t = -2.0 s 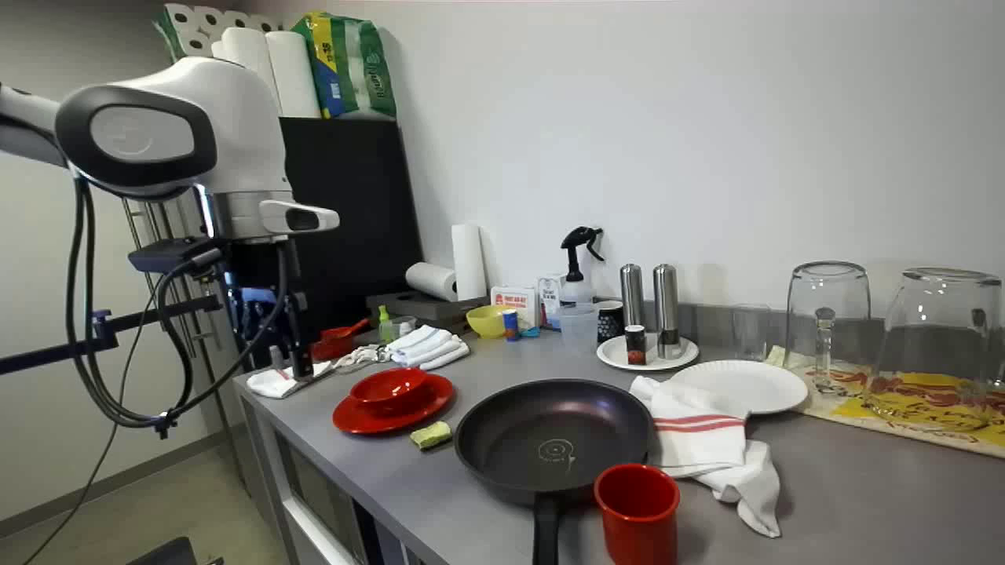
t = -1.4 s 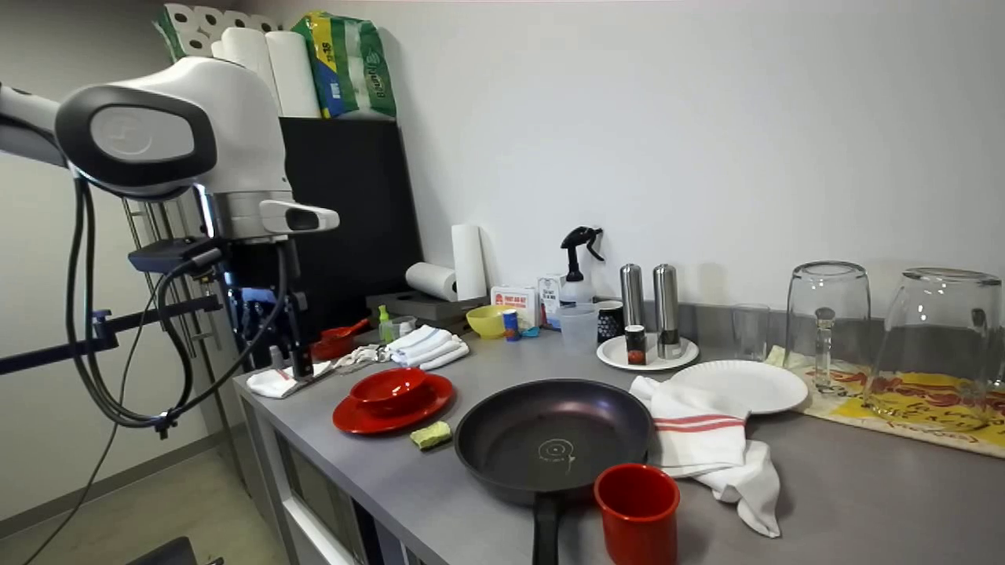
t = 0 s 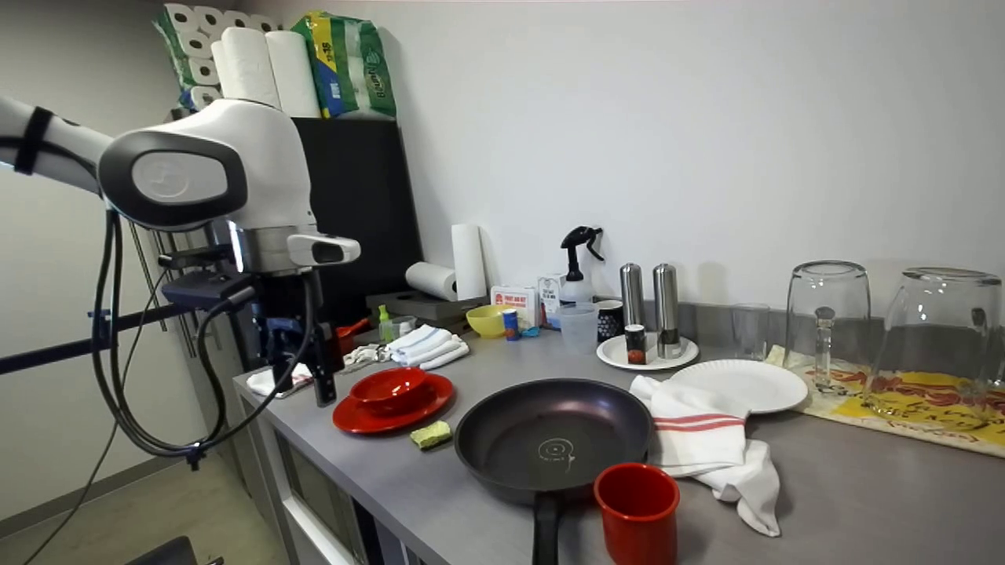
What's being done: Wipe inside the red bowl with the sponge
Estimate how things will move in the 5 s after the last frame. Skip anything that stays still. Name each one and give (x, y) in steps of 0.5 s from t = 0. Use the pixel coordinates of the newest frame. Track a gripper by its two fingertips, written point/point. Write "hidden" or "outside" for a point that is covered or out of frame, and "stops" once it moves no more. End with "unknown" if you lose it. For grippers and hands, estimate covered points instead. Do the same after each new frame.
gripper: (330, 404)/(290, 392) (343, 397)/(303, 391) (378, 368)/(350, 359) (417, 387)/(397, 373) (428, 405)/(412, 388) (419, 414)/(407, 394) (406, 432)/(394, 412) (416, 441)/(403, 421) (433, 442)/(417, 423) stops

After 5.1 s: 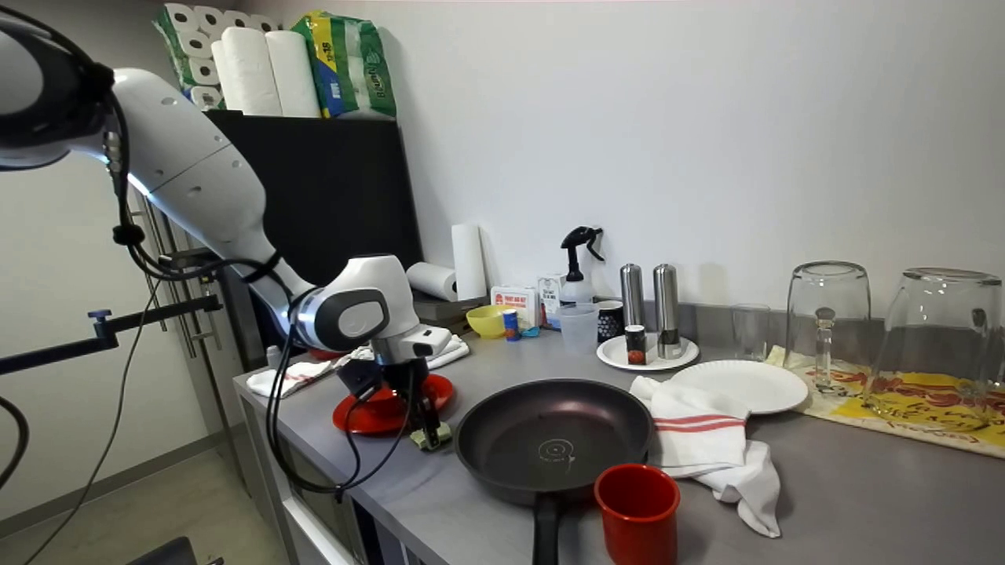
yellow-green sponge: (430, 435) (431, 434) (423, 410) (393, 369) (358, 356) (331, 379) (334, 379) (355, 382) (376, 385) (390, 388) (380, 390)
gripper: (436, 446)/(419, 430) (436, 444)/(426, 434) (436, 427)/(425, 419) (401, 370)/(388, 365) (371, 369)/(355, 366) (339, 389)/(321, 387) (348, 383)/(330, 381) (370, 374)/(354, 371) (391, 388)/(376, 384) (410, 404)/(396, 398) (408, 409)/(394, 403)

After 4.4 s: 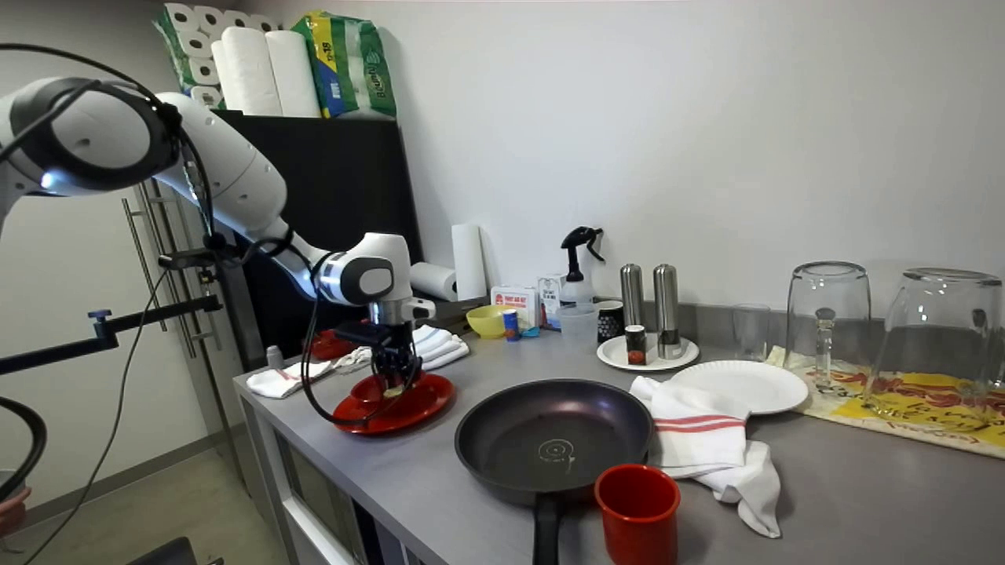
yellow-green sponge: (393, 388) (382, 390) (371, 392) (364, 394) (377, 393) (396, 392) (404, 391) (404, 391) (408, 392) (396, 396) (375, 399)
gripper: (409, 399)/(394, 394) (410, 409)/(396, 403) (388, 408)/(375, 401) (370, 406)/(358, 397) (390, 409)/(377, 402) (413, 406)/(397, 404) (411, 404)/(393, 407) (416, 399)/(398, 405) (425, 396)/(408, 405) (416, 402)/(398, 410) (391, 409)/(373, 412)

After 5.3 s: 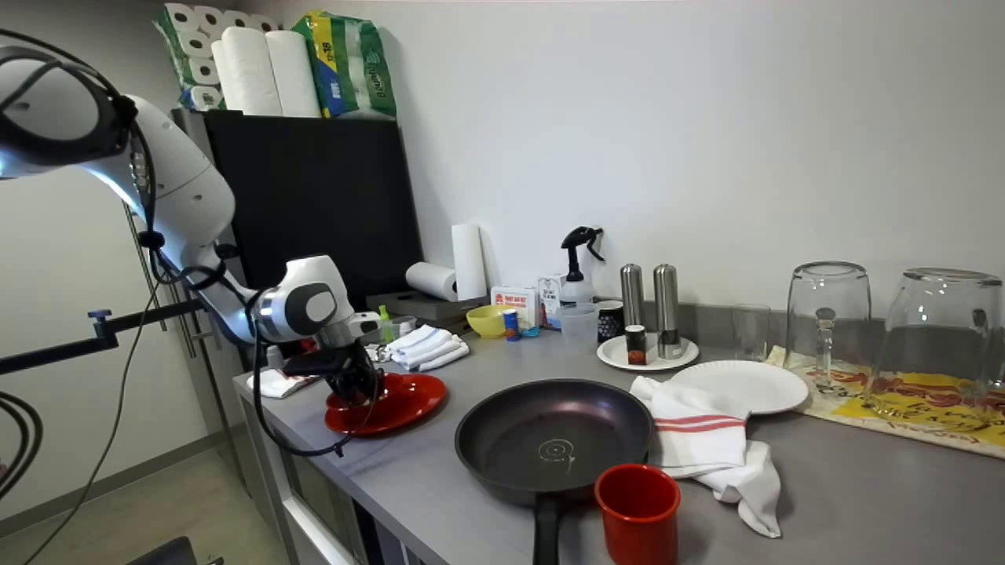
yellow-green sponge: (361, 399) (353, 400) (367, 400) (374, 397) (382, 392) (383, 393) (382, 395) (375, 400) (367, 404) (360, 406) (349, 408)
gripper: (379, 412)/(361, 413) (363, 410)/(346, 405) (378, 412)/(362, 407) (385, 416)/(369, 411) (392, 401)/(375, 398) (396, 395)/(380, 392) (396, 409)/(381, 405) (392, 413)/(376, 409) (379, 417)/(364, 412) (372, 419)/(357, 414) (359, 424)/(344, 418)

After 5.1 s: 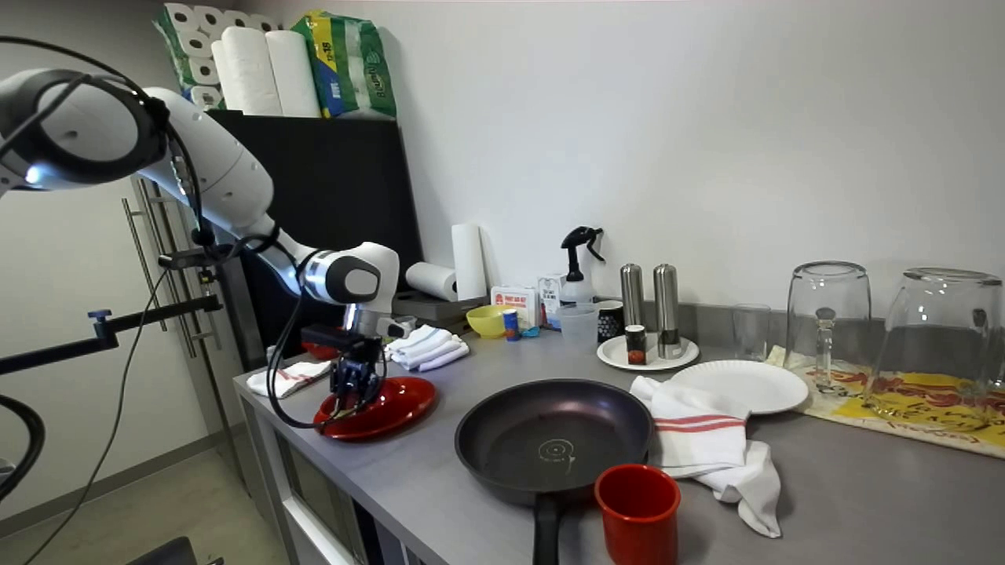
yellow-green sponge: (346, 408) (344, 410) (344, 408) (358, 403) (378, 392) (396, 384) (396, 377) (399, 385) (401, 389) (393, 394) (371, 402)
red bowl: (356, 408) (355, 408) (355, 408) (362, 405) (376, 397) (386, 391) (386, 389) (389, 391) (389, 393) (384, 398) (367, 404)
gripper: (358, 424)/(342, 418) (355, 422)/(339, 416) (356, 419)/(340, 414) (369, 422)/(353, 417) (395, 403)/(380, 399) (408, 391)/(393, 387) (406, 382)/(391, 378) (409, 390)/(392, 389) (413, 396)/(394, 399) (408, 402)/(389, 408) (387, 413)/(369, 417)

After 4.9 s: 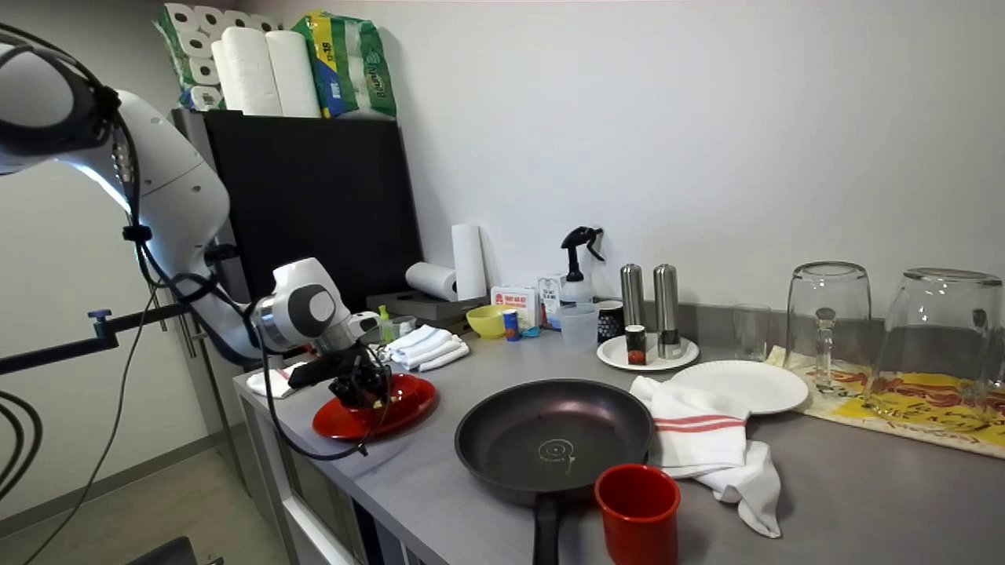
yellow-green sponge: (374, 402) (353, 404) (340, 406) (339, 406) (345, 405) (351, 404) (367, 393) (381, 382) stops
red bowl: (369, 403) (354, 407) (346, 408) (346, 408) (346, 407) (347, 407) (356, 402) (368, 395) (372, 394) (376, 393) (381, 393)
gripper: (391, 412)/(372, 416) (374, 415)/(356, 418) (353, 421)/(335, 418) (349, 416)/(333, 410) (347, 418)/(331, 412) (359, 416)/(344, 410) (379, 399)/(364, 394) (392, 387)/(377, 382) (395, 389)/(380, 384) (399, 404)/(384, 399) (405, 405)/(390, 400)

